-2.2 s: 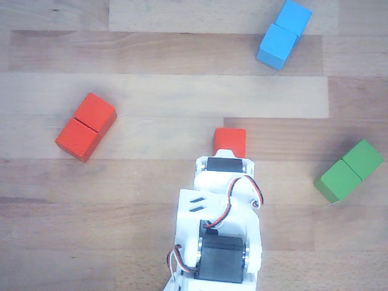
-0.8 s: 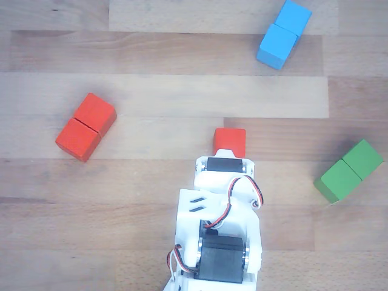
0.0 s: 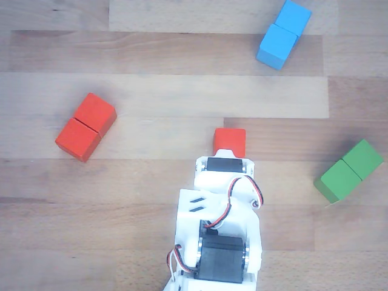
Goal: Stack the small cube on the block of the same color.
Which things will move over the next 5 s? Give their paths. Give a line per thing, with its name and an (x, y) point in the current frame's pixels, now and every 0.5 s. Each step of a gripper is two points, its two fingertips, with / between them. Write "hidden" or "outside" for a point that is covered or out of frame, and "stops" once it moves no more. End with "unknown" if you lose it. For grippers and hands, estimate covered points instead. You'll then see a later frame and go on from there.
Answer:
small red cube: (230, 144) (230, 144) (230, 144) (230, 144) hidden hidden hidden hidden hidden (231, 151) (232, 161)
white robot gripper: (224, 161)/(225, 152) (224, 159)/(226, 150) (228, 143)/(229, 134) (231, 127)/(232, 118) (231, 129)/(233, 108) (230, 135)/(234, 100) (229, 149)/(235, 91) (227, 166)/(234, 103) (224, 170)/(233, 113) (223, 172)/(231, 130) (223, 172)/(229, 146)

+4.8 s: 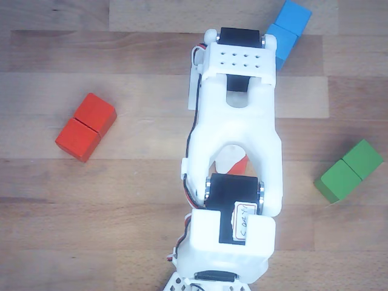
white robot gripper: (223, 172)/(229, 146) (223, 172)/(229, 146) (227, 156)/(232, 129) (185, 116)/(181, 89) (137, 129)/(126, 106) (89, 142)/(72, 122) (99, 124)/(83, 101) (98, 124)/(82, 101) (98, 124)/(80, 99) (98, 124)/(69, 83) (108, 117)/(80, 71)

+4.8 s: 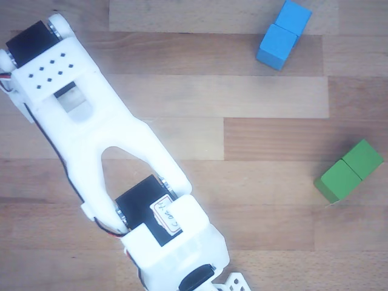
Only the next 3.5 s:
white robot gripper: (98, 124)/(65, 78) (124, 107)/(102, 59) (196, 93)/(191, 42) (239, 77)/(242, 31) (237, 97)/(239, 62) (230, 141)/(233, 120) (227, 159)/(229, 145) (226, 159)/(228, 148)

